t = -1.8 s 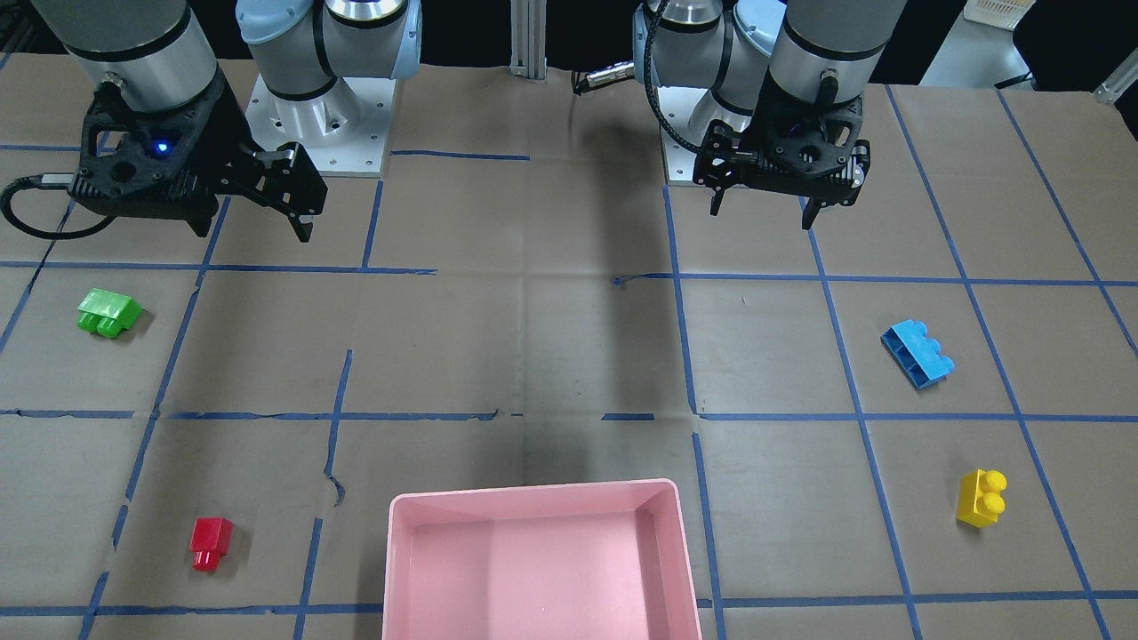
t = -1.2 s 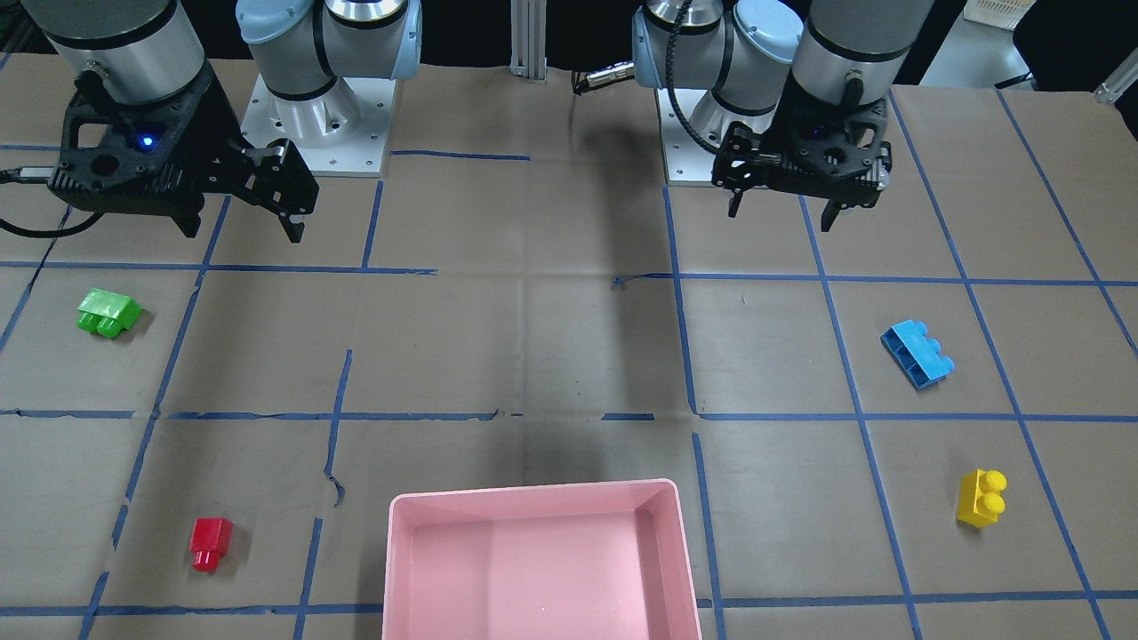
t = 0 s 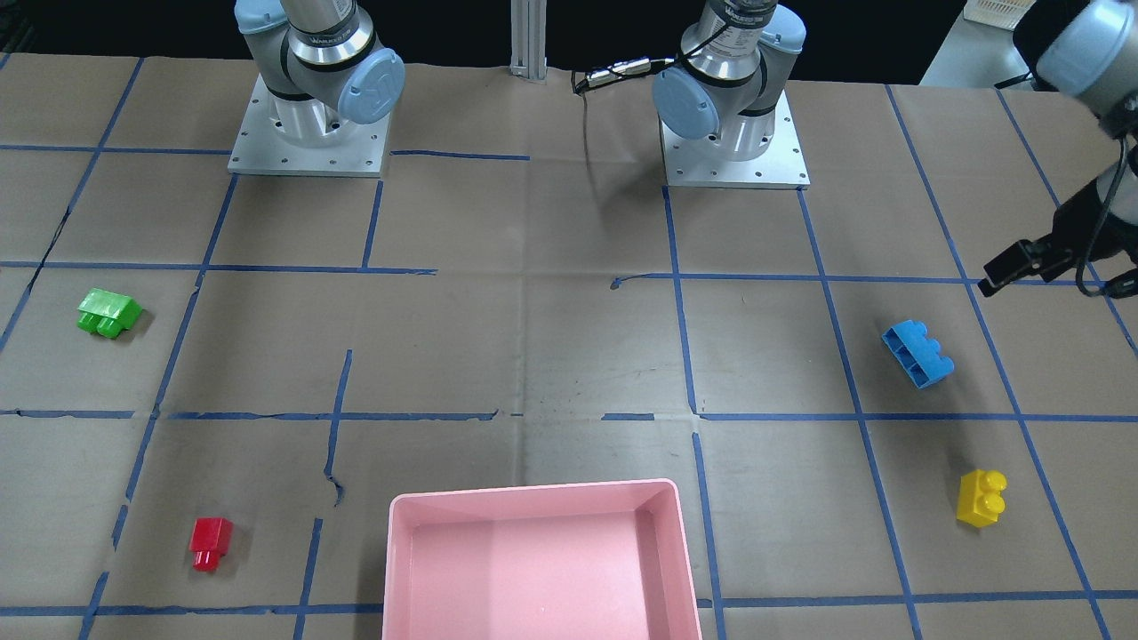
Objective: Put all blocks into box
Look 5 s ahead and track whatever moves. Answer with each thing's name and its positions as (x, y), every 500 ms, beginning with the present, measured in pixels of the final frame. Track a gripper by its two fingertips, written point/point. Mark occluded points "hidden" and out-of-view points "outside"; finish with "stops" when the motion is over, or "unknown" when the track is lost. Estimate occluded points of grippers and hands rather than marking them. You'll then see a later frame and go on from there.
green block: (108, 313) (108, 313) (108, 313) (108, 313) (108, 313) (108, 313) (107, 315) (106, 316) (105, 318) (89, 336) (73, 354)
blue block: (918, 352) (918, 352) (918, 352) (918, 352) (918, 352) (918, 352) (923, 359) (929, 366) (935, 373) (827, 445) (719, 516)
robot's left gripper: (1036, 281)/(982, 295) (1016, 315)/(967, 330) (985, 334)/(940, 350) (968, 352)/(923, 367) (952, 352)/(907, 367) (943, 349)/(899, 364) (937, 352)/(898, 365) (931, 355)/(902, 364) (949, 371)/(920, 384) (911, 420)/(882, 441) (778, 494)/(750, 529)
robot's right gripper: outside (47, 305)/outside (100, 328)/(40, 315) (134, 330)/(77, 321) (133, 332)/(75, 323) (136, 327)/(76, 319) (144, 319)/(85, 310) (136, 320)/(93, 312) (127, 323)/(83, 315) (62, 344)/(9, 337) (54, 357)/outside

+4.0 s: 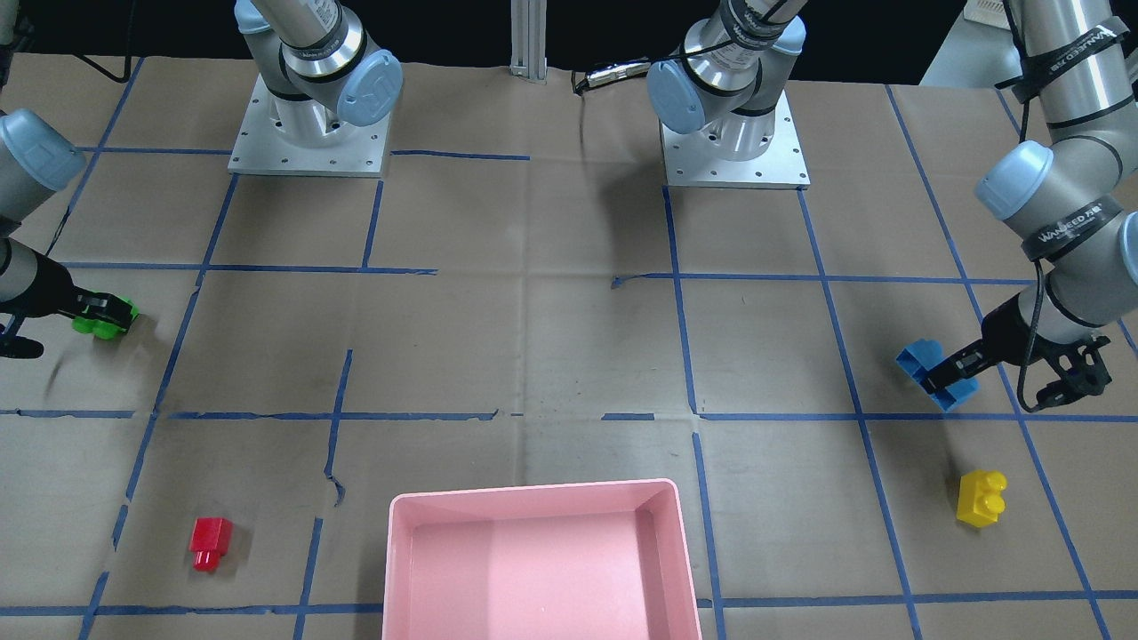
green block: (105, 318) (89, 336) (73, 354) (81, 377) (138, 408) (196, 439) (330, 514) (429, 555) (509, 580) stops
blue block: (935, 373) (827, 445) (719, 516) (638, 564) (609, 566) (580, 567) stops
robot's left gripper: (949, 371)/(920, 384) (911, 420)/(882, 441) (778, 494)/(750, 529) (630, 563)/(599, 608) (606, 548)/(559, 615) (726, 527)/(668, 574) (901, 473)/(827, 481) (1017, 456)/(943, 434) (1020, 493)/(954, 457) (1009, 513)/(946, 473) (1012, 512)/(955, 478)
robot's right gripper: (127, 323)/(83, 315) (62, 344)/(9, 337) (54, 357)/outside (149, 377)/(78, 381) (210, 408)/(140, 414) (243, 432)/(172, 439) (378, 511)/(309, 523) (510, 555)/(450, 564) (533, 558)/(457, 566) (485, 523)/(391, 526) (284, 539)/(183, 531)

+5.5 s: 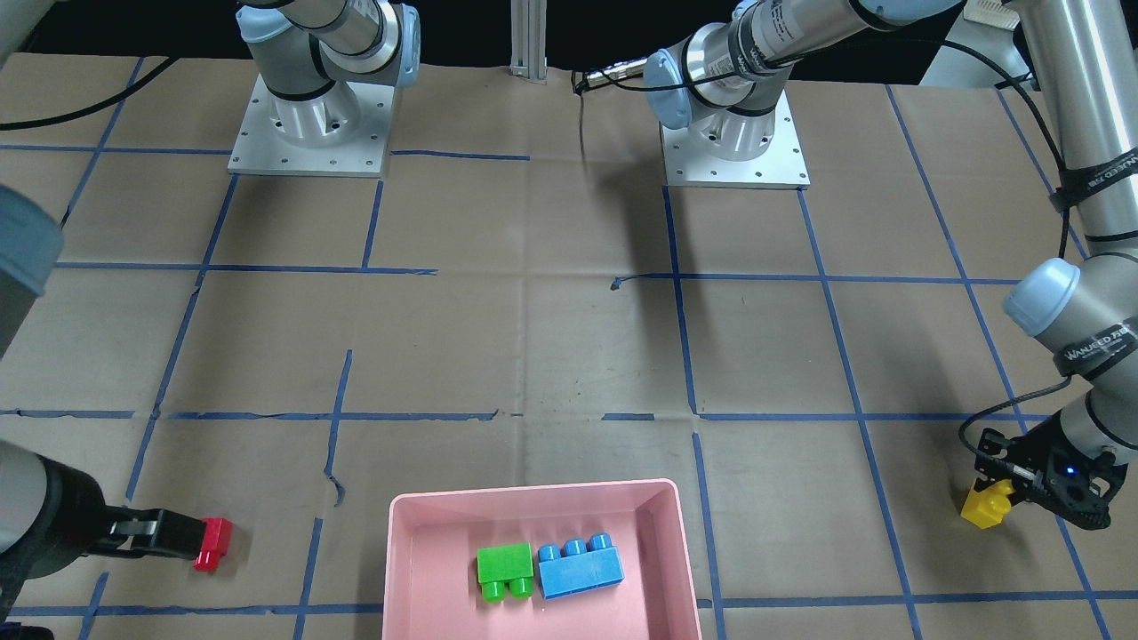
yellow block: (989, 501) (987, 521) (883, 557) (726, 601) (641, 616) (609, 617) stops
robot's left gripper: (1005, 500)/(981, 486) (1021, 507)/(993, 498) (910, 550)/(882, 550) (736, 586)/(713, 599) (632, 603)/(609, 627) (651, 583)/(601, 626) (724, 559)/(658, 587) (779, 455)/(699, 460) (800, 337)/(716, 334) (801, 250)/(718, 238) (807, 240)/(723, 228)
robot's right gripper: (190, 553)/(95, 551) (209, 578)/(126, 579) (239, 564)/(164, 565) (243, 555)/(175, 555) (238, 555)/(187, 555) (227, 555)/(200, 555) (199, 571)/(169, 571) (188, 580)/(153, 578) (367, 577)/(333, 571) (458, 606)/(427, 600) (474, 609)/(414, 597)

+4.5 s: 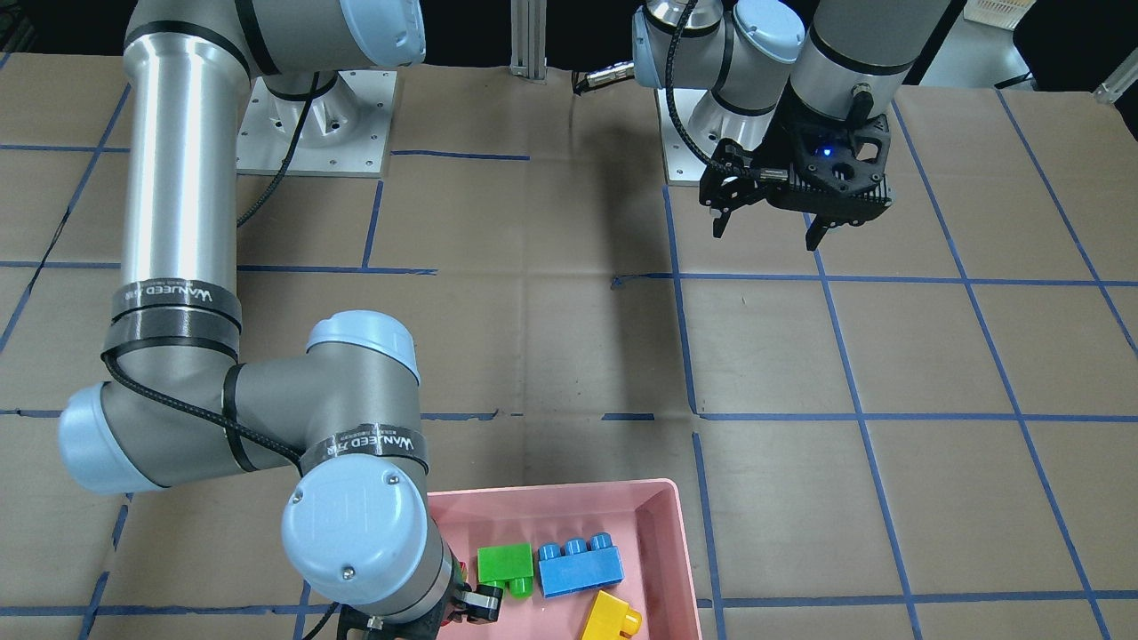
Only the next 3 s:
robot's right gripper: (458, 606)/(427, 600) (474, 609)/(414, 597) (463, 550)/(376, 533) (350, 475)/(249, 472) (301, 337)/(201, 337) (316, 235)/(221, 234) (309, 230)/(215, 226)

